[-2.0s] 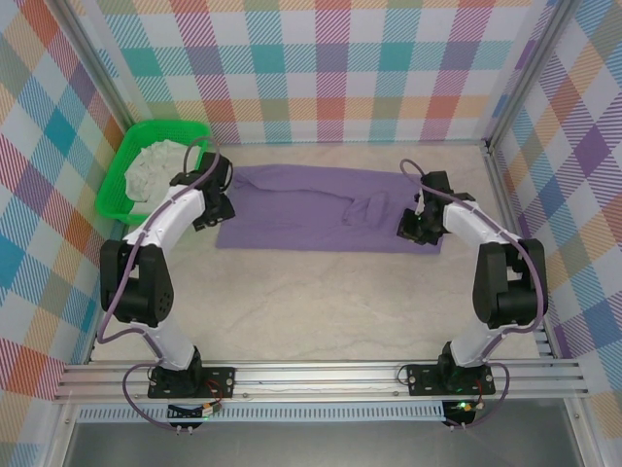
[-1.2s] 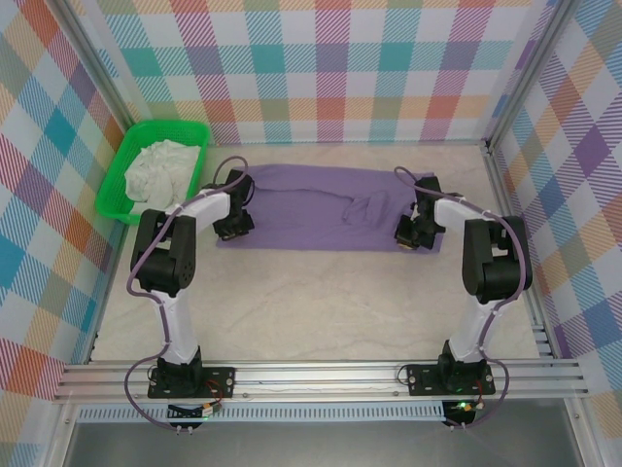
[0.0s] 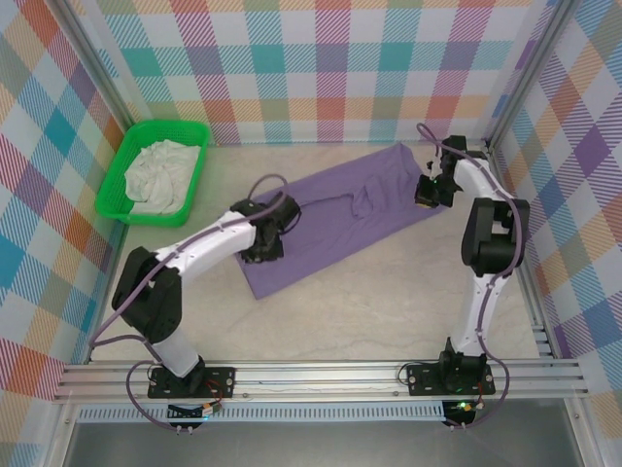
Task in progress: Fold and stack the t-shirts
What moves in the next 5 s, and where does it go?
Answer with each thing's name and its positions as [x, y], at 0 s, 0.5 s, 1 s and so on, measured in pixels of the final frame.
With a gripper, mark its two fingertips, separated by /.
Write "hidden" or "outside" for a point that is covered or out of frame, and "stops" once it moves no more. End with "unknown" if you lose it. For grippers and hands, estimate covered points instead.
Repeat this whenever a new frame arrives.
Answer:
purple t-shirt: [328, 218] [328, 218] [328, 218] [328, 218] [327, 221] [326, 227] [323, 239] [323, 244] stops
robot's left gripper: [253, 256]/[263, 255] [221, 200]/[221, 200] [234, 222]/[234, 222] [239, 235]/[239, 235] [235, 242]/[235, 242] [237, 258]/[237, 258] [246, 287]/[246, 287] [263, 306]/[263, 306] [286, 325]/[286, 325] [305, 331]/[305, 331] [304, 305]/[305, 305]
robot's right gripper: [418, 204]/[418, 204] [407, 223]/[408, 224] [405, 237]/[406, 237] [401, 239]/[401, 239] [401, 240]/[401, 240] [402, 232]/[402, 232] [382, 223]/[382, 224] [370, 211]/[370, 211] [359, 206]/[360, 206] [354, 202]/[355, 202] [357, 201]/[360, 202]

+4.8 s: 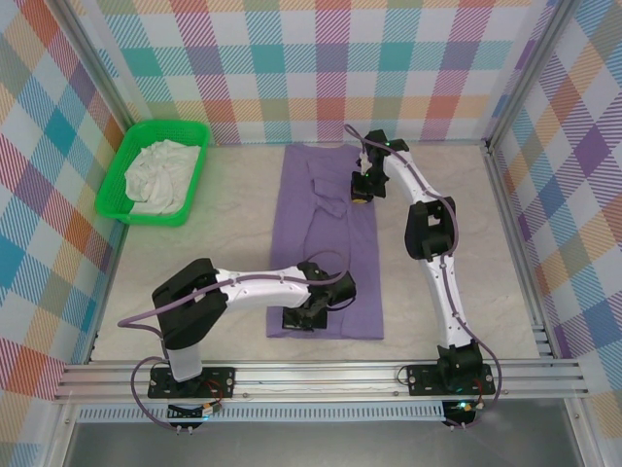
robot's left gripper: [301, 326]/[301, 326] [293, 267]/[309, 269] [228, 231]/[266, 227] [236, 231]/[273, 232] [239, 231]/[275, 234] [240, 234]/[275, 237] [253, 211]/[283, 218] [268, 230]/[283, 257] [271, 312]/[267, 339] [281, 314]/[278, 339] [284, 322]/[284, 327]
robot's right gripper: [355, 202]/[355, 202] [362, 183]/[374, 183] [360, 231]/[371, 217] [375, 316]/[373, 291] [381, 345]/[375, 320] [375, 343]/[371, 324] [374, 327]/[374, 326] [368, 307]/[368, 307] [374, 312]/[374, 312] stops

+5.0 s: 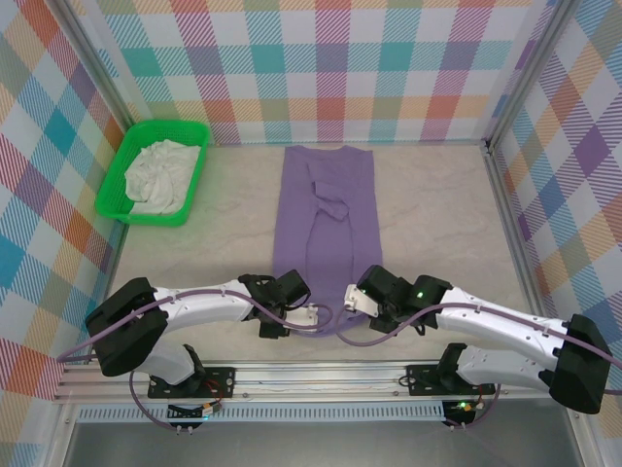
purple t-shirt: [328, 243] [327, 236] [326, 217] [325, 215] stops
robot's left gripper: [285, 322]/[284, 328] [282, 301]/[282, 301] [272, 262]/[272, 263] [280, 231]/[280, 232] [284, 228]/[284, 229] [278, 202]/[290, 214] [219, 167]/[256, 176] [195, 166]/[235, 178] [224, 195]/[256, 211] [254, 185]/[280, 211] [262, 249]/[273, 282]
robot's right gripper: [374, 312]/[374, 312] [375, 309]/[375, 308] [374, 269]/[374, 269] [369, 232]/[369, 232] [362, 225]/[363, 223] [364, 211]/[373, 202] [372, 210]/[386, 197] [374, 257]/[378, 239] [366, 281]/[366, 264] [366, 279]/[366, 271] [357, 266]/[357, 265]

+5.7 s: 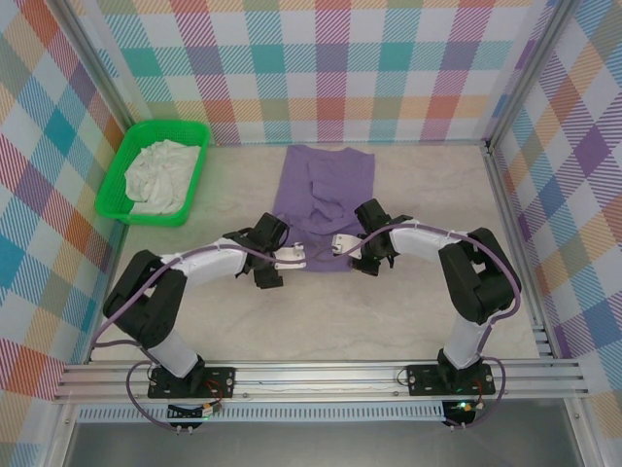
purple t-shirt: [324, 211] [325, 209] [328, 216] [332, 237] [333, 241] [330, 237] stops
robot's left gripper: [274, 252]/[276, 278] [276, 264]/[276, 264] [275, 254]/[275, 254] [274, 271]/[274, 271] [273, 264]/[273, 264] [288, 208]/[288, 208] [293, 191]/[293, 191] [293, 185]/[302, 198] [269, 172]/[295, 192] [267, 197]/[272, 198] [296, 236]/[297, 237]
robot's right gripper: [355, 265]/[355, 265] [355, 265]/[355, 265] [361, 278]/[361, 278] [368, 296]/[368, 296] [378, 284]/[378, 284] [380, 228]/[380, 228] [379, 210]/[379, 210] [376, 215]/[379, 211] [393, 195]/[405, 189] [393, 222]/[402, 224] [370, 254]/[379, 256]

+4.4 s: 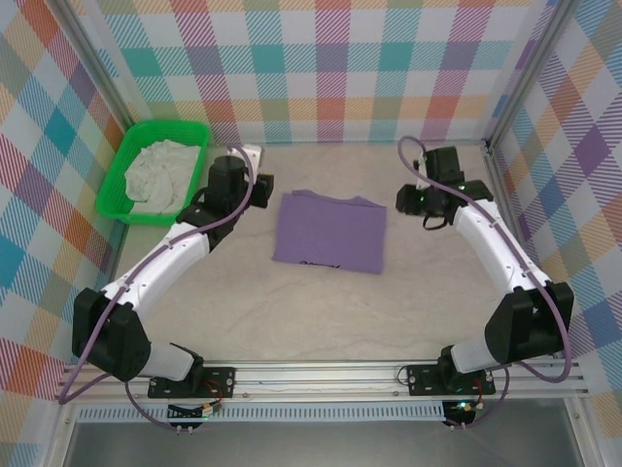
purple t-shirt: [330, 233] [331, 233] [331, 220] [328, 187] [323, 171] stops
robot's left gripper: [256, 174]/[268, 177] [292, 233]/[294, 233] [299, 235]/[300, 235] [295, 197]/[296, 197] [292, 180]/[298, 180] [281, 160]/[309, 158] [230, 151]/[266, 151] [192, 235]/[228, 232] [195, 240]/[228, 238] [197, 227]/[230, 225] [199, 229]/[231, 227]
robot's right gripper: [401, 202]/[412, 203] [372, 251]/[381, 253] [370, 249]/[375, 251] [366, 205]/[370, 205] [365, 185]/[370, 186] [364, 171]/[376, 175] [377, 181]/[409, 187] [395, 242]/[428, 239] [408, 241]/[442, 238] [413, 216]/[445, 215] [410, 222]/[441, 221]

